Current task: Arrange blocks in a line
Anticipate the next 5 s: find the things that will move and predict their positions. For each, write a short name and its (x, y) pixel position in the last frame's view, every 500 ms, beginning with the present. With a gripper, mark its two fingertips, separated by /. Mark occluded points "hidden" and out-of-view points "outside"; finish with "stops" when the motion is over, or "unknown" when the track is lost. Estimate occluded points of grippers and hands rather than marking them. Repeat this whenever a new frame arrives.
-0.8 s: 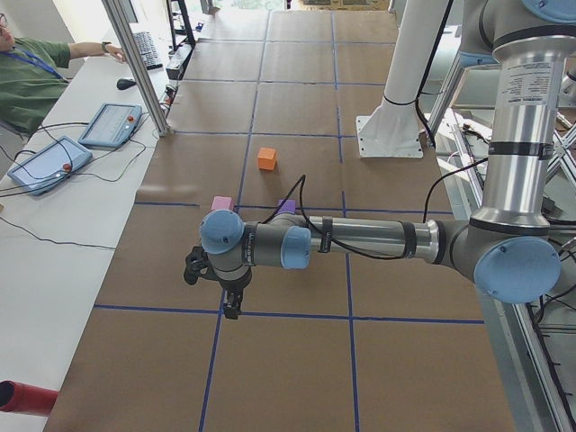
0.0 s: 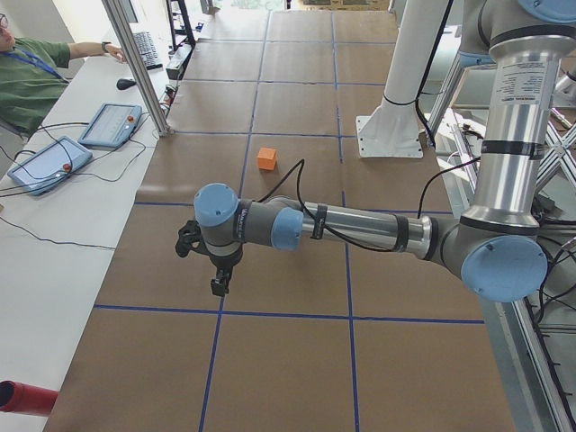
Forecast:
orange block: (267, 158) (267, 158) (267, 158) (267, 158) (267, 159) (267, 159) (263, 171) (258, 185) (260, 204) (260, 209) (260, 211)
black robot gripper: (218, 295)/(221, 286) (211, 225)/(215, 217) (226, 175)/(229, 168) (244, 160)/(246, 154) (254, 163)/(256, 156) (265, 166)/(266, 157) (263, 179)/(264, 168) (258, 193)/(259, 181) (260, 212)/(260, 199) (257, 217)/(258, 204) (242, 223)/(244, 212)

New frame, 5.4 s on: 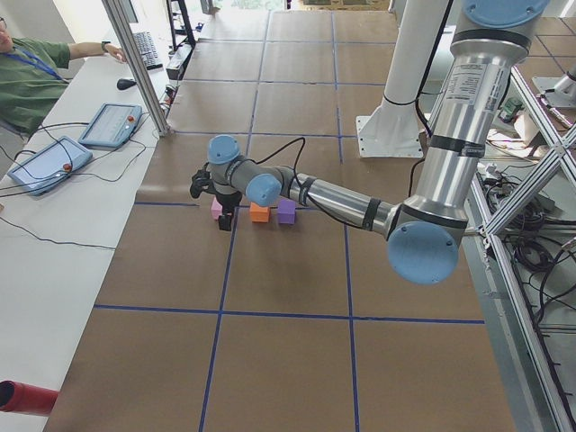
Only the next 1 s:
black robot gripper: (224, 229)/(227, 219) (222, 268)/(225, 257) (220, 307)/(224, 296)

